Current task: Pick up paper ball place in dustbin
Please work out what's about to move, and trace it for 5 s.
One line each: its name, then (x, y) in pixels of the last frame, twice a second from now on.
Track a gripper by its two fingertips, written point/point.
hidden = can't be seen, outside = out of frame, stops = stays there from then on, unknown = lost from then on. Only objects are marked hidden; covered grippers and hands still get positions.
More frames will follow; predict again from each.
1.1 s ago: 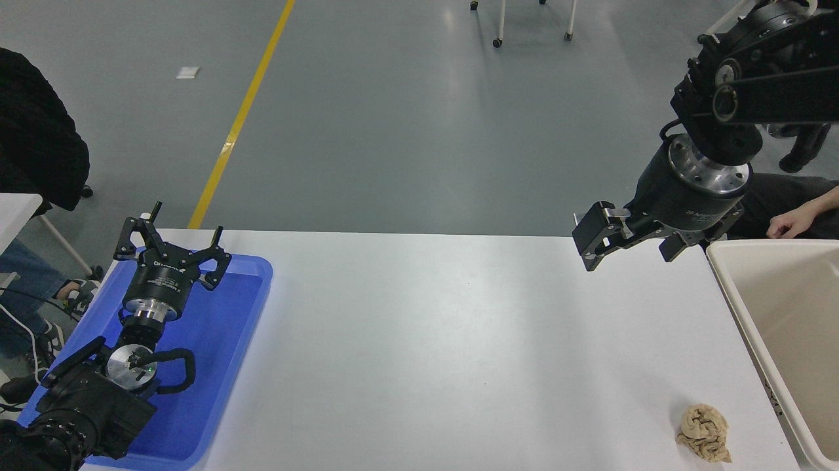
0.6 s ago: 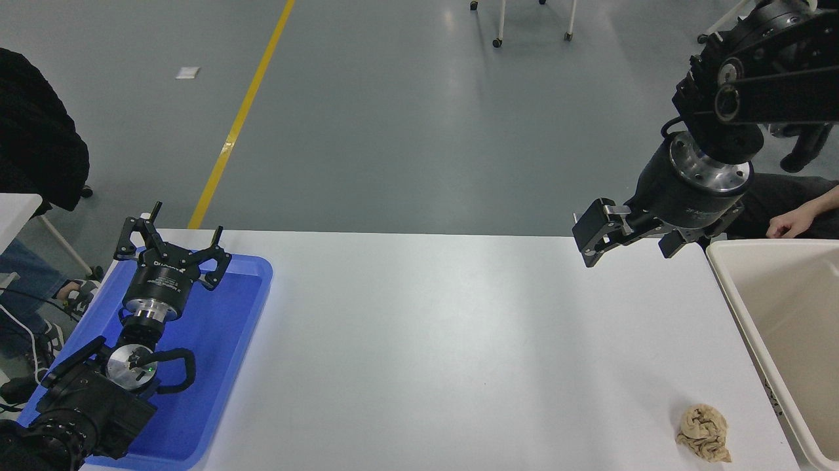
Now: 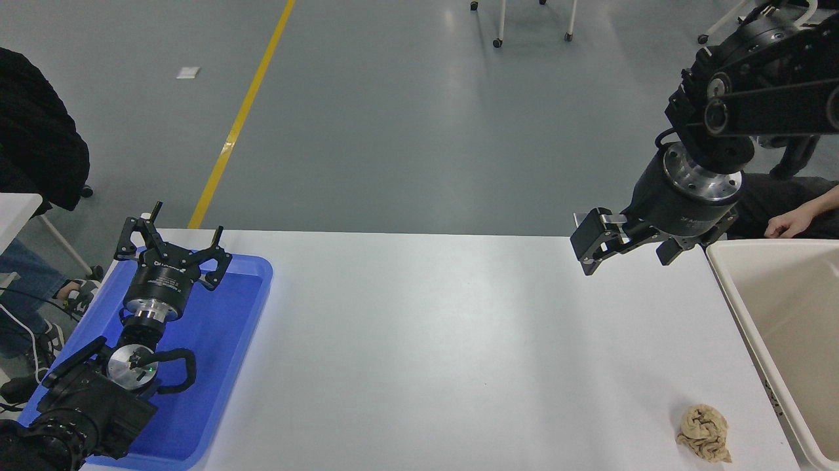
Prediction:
crumpled brown paper ball: (704, 432) (704, 432) (704, 432) (704, 432) (704, 432) (705, 434) (712, 419) (731, 376) (773, 326) (789, 304) (824, 282)
robot's right gripper: (588, 264)/(658, 255) (641, 293)/(708, 282) (679, 351)/(740, 344) (679, 392)/(737, 389) (685, 417)/(743, 416) (685, 426)/(732, 426) (702, 423)/(702, 423) (723, 373)/(723, 373) (767, 308)/(767, 308) (782, 293)/(782, 293) (812, 277)/(812, 277)

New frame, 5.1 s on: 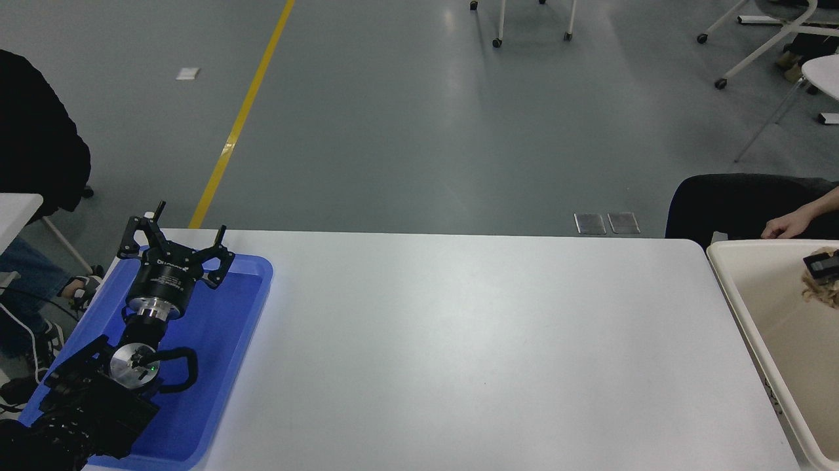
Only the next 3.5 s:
crumpled brown paper ball: (830, 279) hidden hidden (834, 340) hidden hidden hidden hidden
robot's right gripper: (824, 272)/(824, 272) outside outside (807, 340)/outside (800, 330)/outside (756, 240)/(801, 272) (683, 171)/(675, 219) (664, 166)/(625, 208)

